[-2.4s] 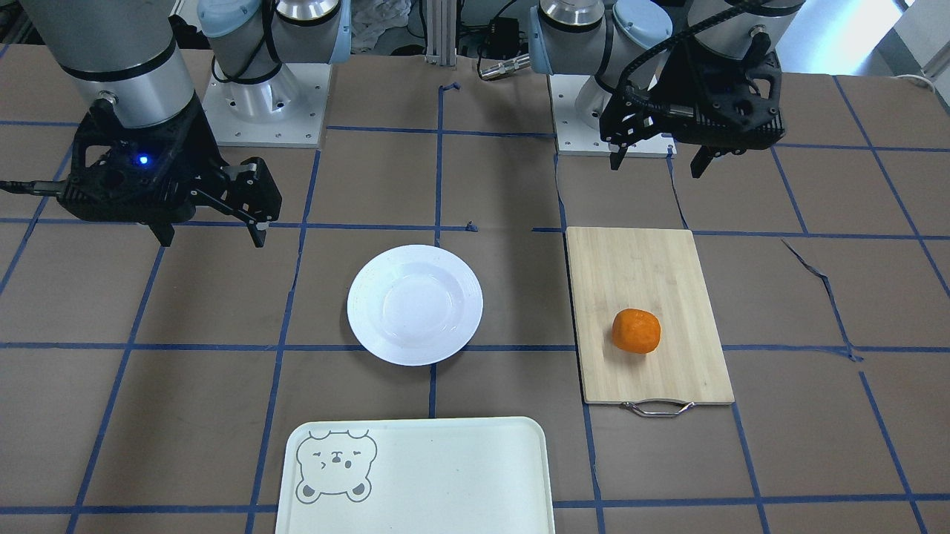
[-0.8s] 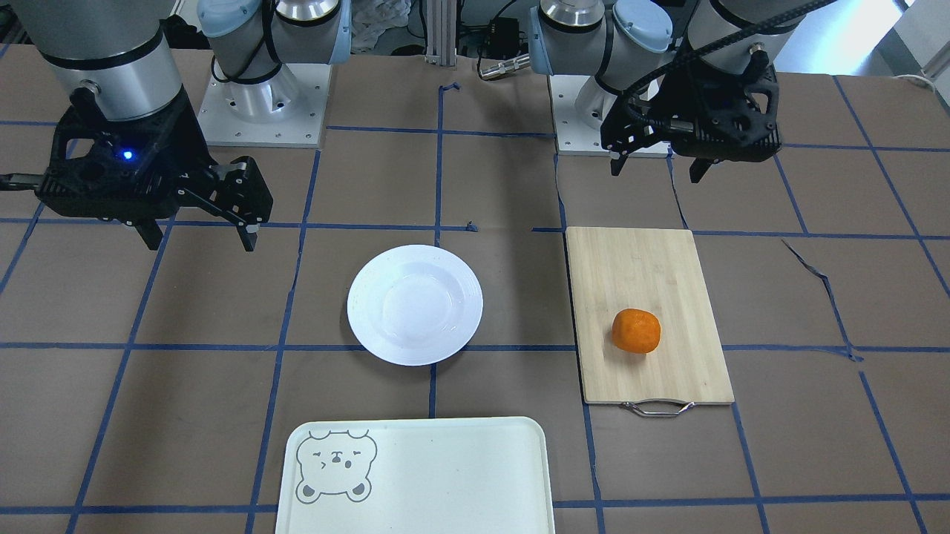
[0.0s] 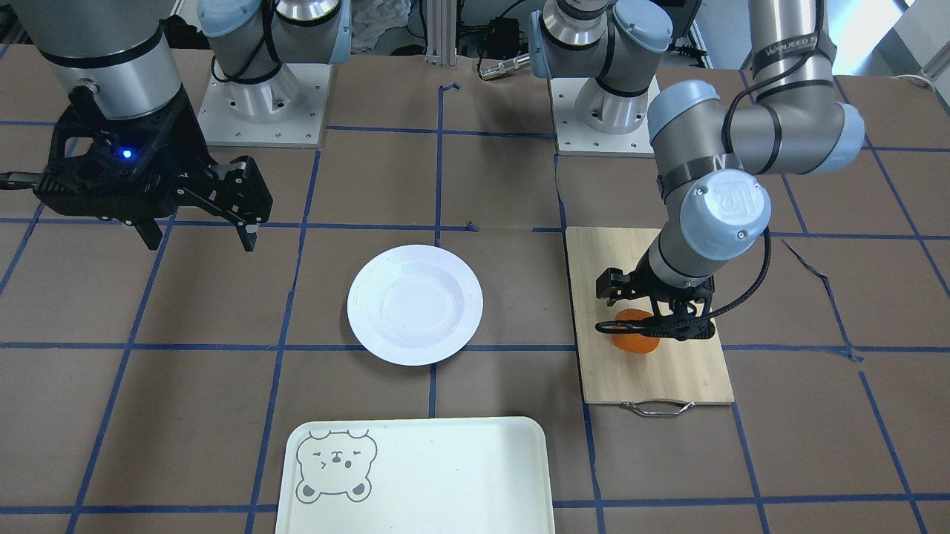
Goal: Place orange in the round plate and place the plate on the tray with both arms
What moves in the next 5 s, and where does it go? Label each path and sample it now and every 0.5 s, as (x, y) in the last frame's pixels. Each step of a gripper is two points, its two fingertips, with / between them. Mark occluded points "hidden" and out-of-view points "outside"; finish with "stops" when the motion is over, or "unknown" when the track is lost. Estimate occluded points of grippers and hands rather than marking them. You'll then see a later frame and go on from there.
orange: (635, 331) (645, 337) (655, 343) (665, 349) (603, 334) (531, 317) (463, 301) (415, 292) stops
robot's left gripper: (668, 300)/(611, 298) (656, 327)/(604, 323) (666, 336)/(613, 333) (692, 343)/(641, 342) (679, 344)/(637, 343) (587, 325)/(544, 323) (462, 296)/(422, 295) (442, 289)/(394, 285) (496, 286)/(437, 284) (589, 212)/(519, 208) (625, 178)/(555, 178)
robot's right gripper: (249, 246)/(162, 245) (249, 247)/(162, 245) (254, 246)/(168, 246) (255, 246)/(169, 246) (255, 246)/(170, 246) (256, 246)/(170, 246) (254, 248)/(167, 248) (253, 250)/(166, 251) (251, 247)/(162, 249) (251, 265)/(166, 265) (301, 296)/(233, 301)

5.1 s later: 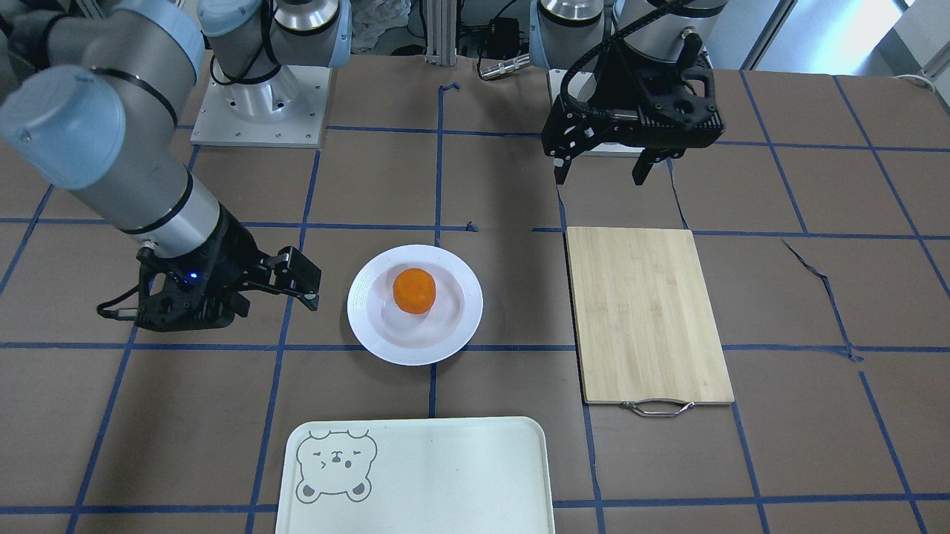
orange: (414, 291) (414, 291) (414, 291) (414, 291) (414, 291) (414, 303) (412, 342) (406, 419) (409, 474) (418, 507) (433, 512)
white round plate: (414, 304) (414, 304) (414, 304) (414, 305) (414, 305) (412, 320) (407, 358) (399, 432) (399, 482) (405, 511) (416, 515)
robot's left gripper: (635, 180)/(564, 180) (669, 186)/(596, 184) (668, 179)/(595, 176) stops
robot's right gripper: (313, 303)/(249, 308) (367, 301)/(321, 309) (388, 291)/(348, 302) (388, 296)/(352, 304) (382, 303)/(369, 305) (383, 308)/(379, 309) (369, 335)/(365, 335) (358, 407)/(355, 407) (356, 494)/(353, 493) (360, 499)/(353, 496) (358, 507)/(313, 492)

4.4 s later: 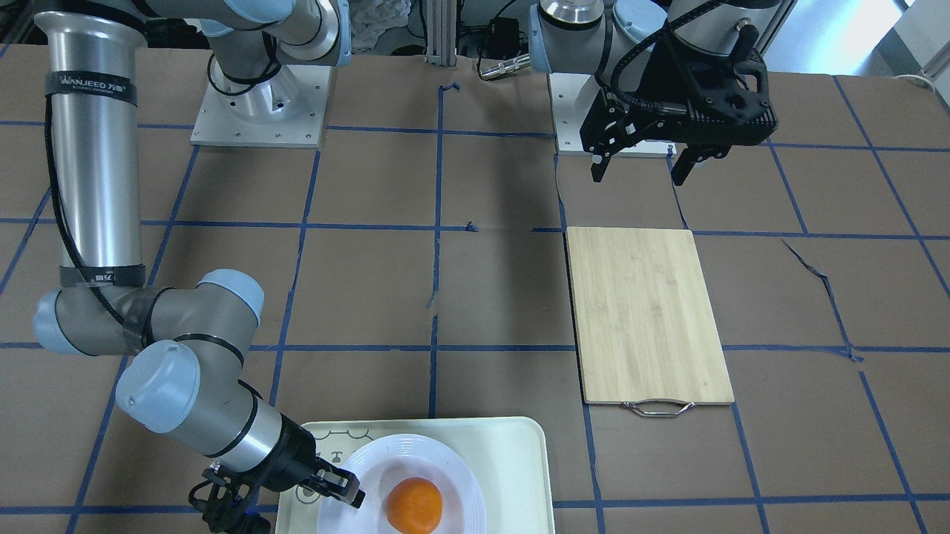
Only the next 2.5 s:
orange: (414, 506) (431, 511) stops
robot's right gripper: (358, 500)/(353, 498) (366, 506)/(326, 492) (287, 490)/(228, 476) (244, 352)/(168, 338) (255, 234)/(171, 225) (258, 208)/(174, 203)

